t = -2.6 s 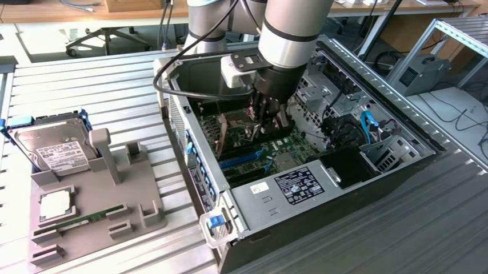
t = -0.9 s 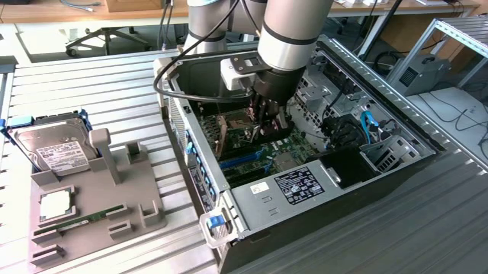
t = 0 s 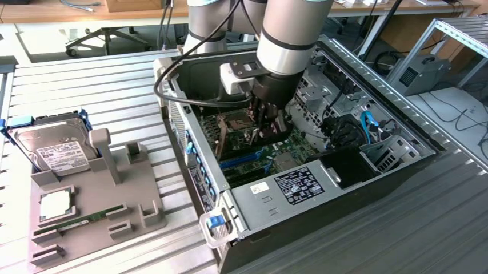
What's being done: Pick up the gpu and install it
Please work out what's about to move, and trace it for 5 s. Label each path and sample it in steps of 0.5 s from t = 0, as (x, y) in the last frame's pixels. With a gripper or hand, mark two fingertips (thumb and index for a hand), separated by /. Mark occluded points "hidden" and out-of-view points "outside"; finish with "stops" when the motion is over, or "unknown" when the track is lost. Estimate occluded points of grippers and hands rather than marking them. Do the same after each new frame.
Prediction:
graphics card with metal bracket: (255, 140) (252, 142) (250, 144) (247, 146) (245, 146) (244, 147) (243, 148) stops
gripper: (257, 132)/(260, 138) (254, 136)/(258, 142) (249, 140)/(252, 147) (249, 140)/(252, 147) (246, 139)/(249, 146) (245, 141)/(249, 147) (244, 142)/(247, 148) (244, 143)/(247, 150) (243, 144)/(247, 151) stops

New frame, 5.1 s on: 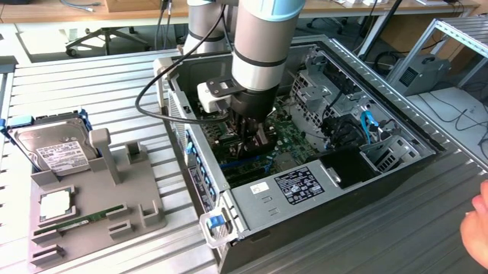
human hand: (469, 214)/(484, 183) (474, 216)/(486, 194) (476, 217)/(486, 199) (476, 217)/(486, 197) (475, 216)/(486, 195) (475, 216)/(486, 193) outside outside outside outside outside

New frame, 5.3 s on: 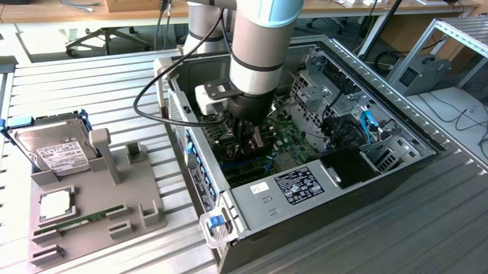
gripper: (238, 146)/(242, 155) (238, 146)/(242, 155) (238, 141)/(243, 150) (239, 133)/(244, 142) (246, 133)/(247, 135) (253, 132)/(253, 132) (256, 132)/(256, 132) (256, 132)/(256, 132) (251, 134)/(251, 134) (244, 137)/(244, 137) (237, 140)/(238, 140)

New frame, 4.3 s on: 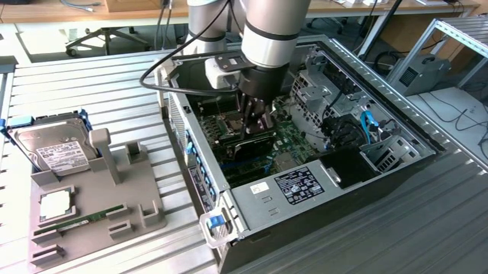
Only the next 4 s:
gripper: (246, 136)/(246, 136) (240, 139)/(240, 139) (233, 141)/(233, 142) (230, 144)/(230, 145) stops

